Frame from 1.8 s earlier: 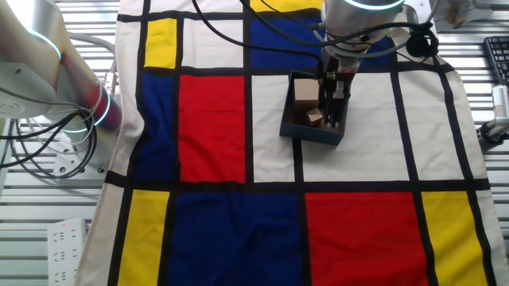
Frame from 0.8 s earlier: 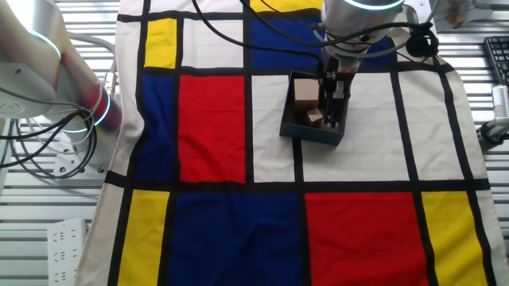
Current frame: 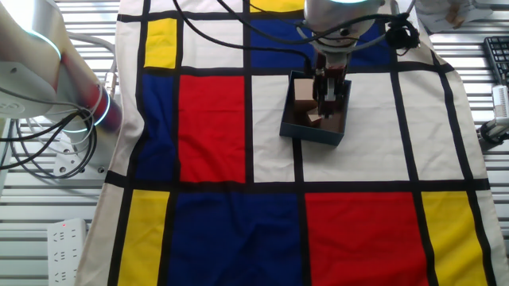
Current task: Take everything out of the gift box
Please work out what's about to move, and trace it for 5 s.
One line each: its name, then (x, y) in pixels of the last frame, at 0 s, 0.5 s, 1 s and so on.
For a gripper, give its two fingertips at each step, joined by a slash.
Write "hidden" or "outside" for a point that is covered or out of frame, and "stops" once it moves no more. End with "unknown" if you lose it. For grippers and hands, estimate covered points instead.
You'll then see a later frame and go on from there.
gripper: (322, 87)/(324, 117) (325, 98)/(326, 109) (325, 103)/(325, 103) (324, 102)/(324, 102) (324, 102)/(324, 102) (328, 95)/(328, 95) (327, 94)/(327, 94) (327, 94)/(327, 94) (328, 94)/(328, 94) (325, 90)/(325, 90) (308, 80)/(308, 80)

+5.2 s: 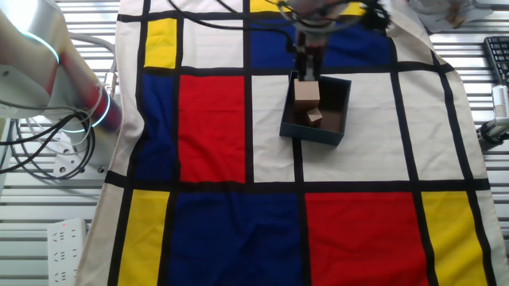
gripper: (304, 77)/(304, 77) (303, 73)/(303, 73) (301, 73)/(301, 73) (304, 66)/(303, 74) (299, 69)/(298, 76) (299, 72)/(298, 79) (298, 70)/(297, 81) (296, 71)/(296, 85) (297, 75)/(297, 89) (297, 76)/(298, 92) (297, 76)/(298, 96)

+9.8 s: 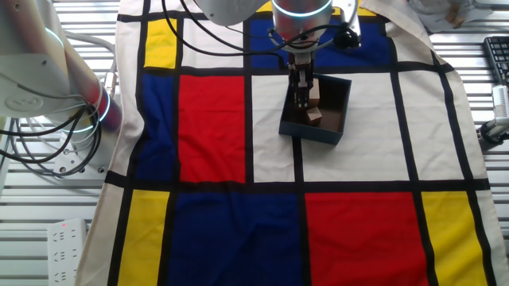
large wooden cube: (306, 94) (306, 94) (306, 93) (306, 93) (306, 93) (306, 93) (306, 93) (307, 93) (306, 89) (305, 73) (309, 51)
gripper: (299, 77)/(302, 103) (300, 80)/(302, 102) (299, 78)/(302, 103) (299, 76)/(302, 103) (298, 76)/(301, 104) (299, 81)/(301, 102) (299, 82)/(300, 103) (300, 82)/(301, 101) (299, 74)/(300, 94) (298, 52)/(300, 73) (306, 32)/(305, 53)

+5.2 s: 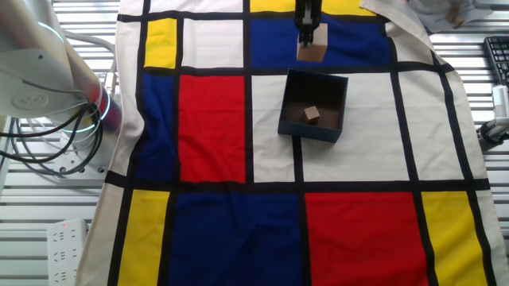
large wooden cube: (312, 43) (309, 33) (311, 37) (313, 44) (313, 47) (312, 51) (310, 58) (309, 63) stops
gripper: (307, 27)/(305, 46) (305, 18)/(302, 37) (306, 23)/(304, 42) (308, 30)/(306, 48) (309, 34)/(307, 51) (308, 34)/(307, 52) (308, 31)/(308, 55) (308, 27)/(311, 56) (308, 43)/(314, 69) (304, 57)/(311, 81) (309, 66)/(314, 87)

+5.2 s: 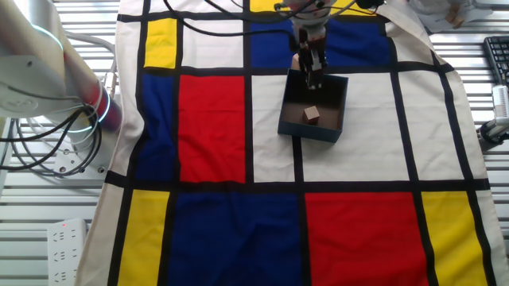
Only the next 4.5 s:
gripper: (306, 65)/(313, 86) (306, 65)/(313, 87) (308, 77)/(315, 98) (305, 81)/(315, 101) (305, 88)/(316, 108) (310, 96)/(322, 116) (313, 100)/(325, 119) (312, 101)/(325, 120) (312, 104)/(323, 124) (311, 105)/(320, 126)

